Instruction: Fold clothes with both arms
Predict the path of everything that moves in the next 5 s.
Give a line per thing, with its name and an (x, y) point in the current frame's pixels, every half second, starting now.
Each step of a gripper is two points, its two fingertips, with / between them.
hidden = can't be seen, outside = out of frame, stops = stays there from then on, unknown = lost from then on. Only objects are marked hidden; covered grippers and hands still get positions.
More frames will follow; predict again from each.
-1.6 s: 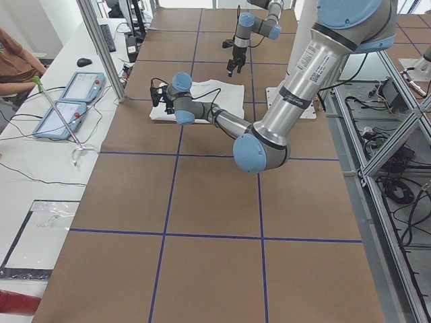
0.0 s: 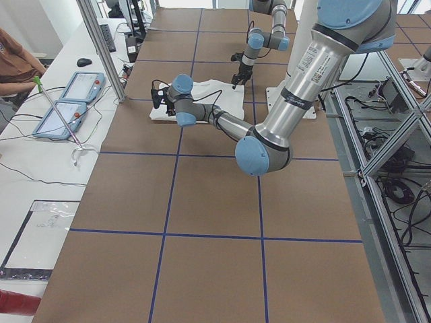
white shirt: (199, 102) (199, 102) (199, 102) (200, 101) (200, 101) (200, 101) (201, 100) (202, 100) (202, 100) (204, 98) (207, 97)
robot's left gripper: (167, 113)/(165, 102) (167, 113)/(165, 102) (167, 113)/(165, 102) (167, 113)/(165, 102) (173, 112)/(170, 100) (215, 110)/(211, 100) (244, 119)/(238, 110) (250, 120)/(244, 111) (249, 118)/(245, 112) (245, 111)/(245, 111) (249, 103)/(249, 103)
robot's right gripper: (234, 90)/(242, 87) (235, 91)/(241, 89) (236, 91)/(241, 89) (238, 90)/(239, 90) (238, 88)/(239, 88) (240, 84)/(241, 84) (241, 84)/(241, 83) (241, 84)/(242, 83) (241, 84)/(242, 83) (241, 83)/(242, 83) (247, 79)/(248, 79)

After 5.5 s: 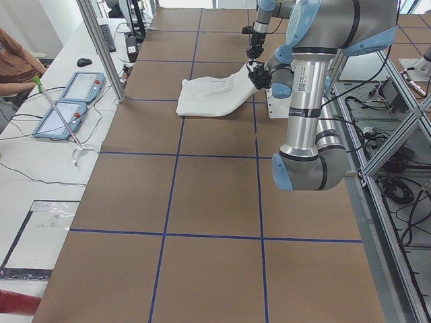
white shirt: (215, 94) (209, 96) (204, 97) (201, 97) stops
robot's left gripper: (256, 85)/(256, 85) (230, 80)/(230, 80) (201, 91)/(201, 91) (187, 92)/(187, 92) (177, 98)/(177, 97) (166, 107)/(164, 99) (163, 132)/(164, 124) (149, 159)/(155, 150) (137, 190)/(145, 180) (157, 183)/(165, 171) (159, 207)/(169, 191)
robot's right gripper: (251, 67)/(252, 67) (230, 66)/(231, 66) (208, 69)/(209, 68) (197, 71)/(198, 71) (187, 73)/(191, 72) (173, 62)/(182, 58) (176, 48)/(182, 42) (182, 25)/(184, 19) (196, 16)/(195, 10) (200, 11)/(200, 6) (204, 12)/(203, 7)

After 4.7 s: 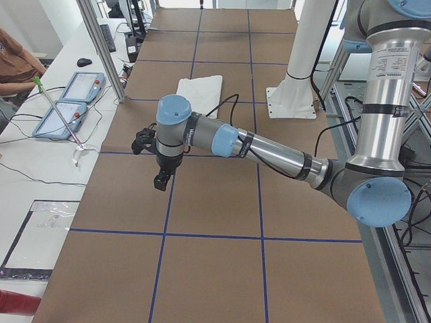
robot's left gripper: (162, 187)/(170, 173) (157, 213)/(168, 195) (156, 215)/(169, 193) (157, 209)/(170, 187) (161, 206)/(173, 185) (162, 204)/(175, 183) (163, 200)/(176, 179) stops
robot's right gripper: (201, 11)/(200, 6) (206, 12)/(205, 7) (209, 13)/(208, 8) stops

